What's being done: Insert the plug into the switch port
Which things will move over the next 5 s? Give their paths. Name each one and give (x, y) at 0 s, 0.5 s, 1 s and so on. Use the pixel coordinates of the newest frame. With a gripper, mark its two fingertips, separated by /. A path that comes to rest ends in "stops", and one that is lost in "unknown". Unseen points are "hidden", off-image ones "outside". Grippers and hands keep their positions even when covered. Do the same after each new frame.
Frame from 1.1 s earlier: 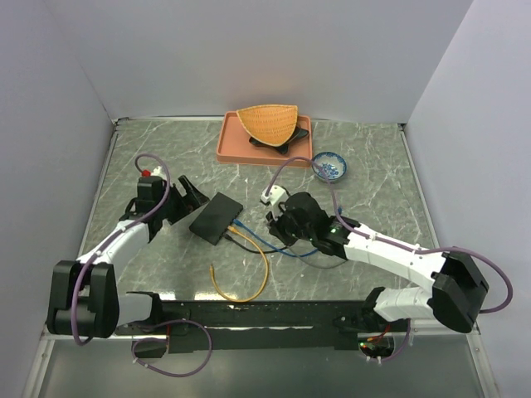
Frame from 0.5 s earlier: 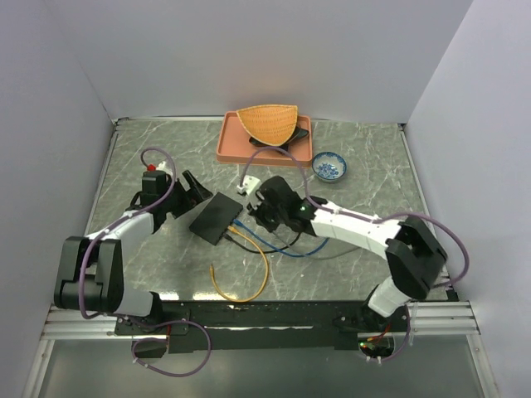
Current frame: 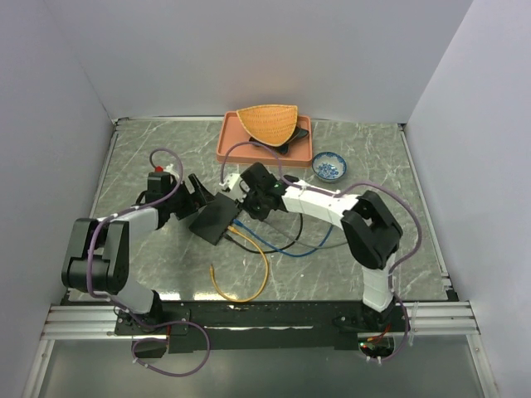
grey cable with plug: (305, 244) (303, 241) (303, 239) (302, 238) (301, 238) stops

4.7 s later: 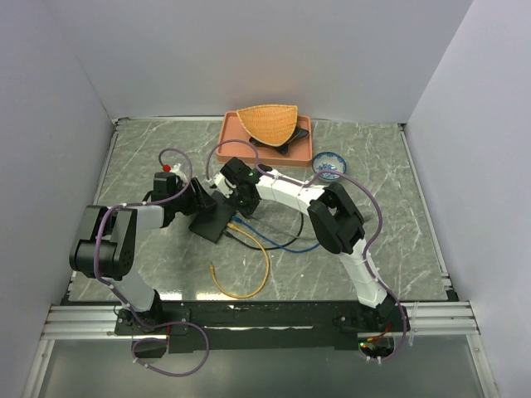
blue cable: (293, 243) (293, 242) (293, 241) (292, 241) (291, 241) (293, 241) (294, 240) (294, 237) (293, 233) stops
robot's left gripper: (205, 206)/(215, 202) (205, 206)/(215, 202) (205, 206)/(215, 202) (206, 205)/(217, 202) (207, 204)/(217, 202) (208, 203)/(218, 202) (211, 201)/(222, 200) (211, 202)/(224, 200) (204, 207)/(219, 203) (190, 207)/(212, 198) (169, 187)/(191, 179)
robot's right gripper: (246, 216)/(246, 215) (245, 215)/(245, 215) (244, 215)/(244, 215) (242, 217)/(242, 216) (241, 217)/(242, 217) (242, 216)/(242, 215) (243, 214)/(244, 214) (244, 214)/(244, 213) (237, 213)/(240, 209) (236, 208)/(247, 193) (246, 196)/(267, 177)

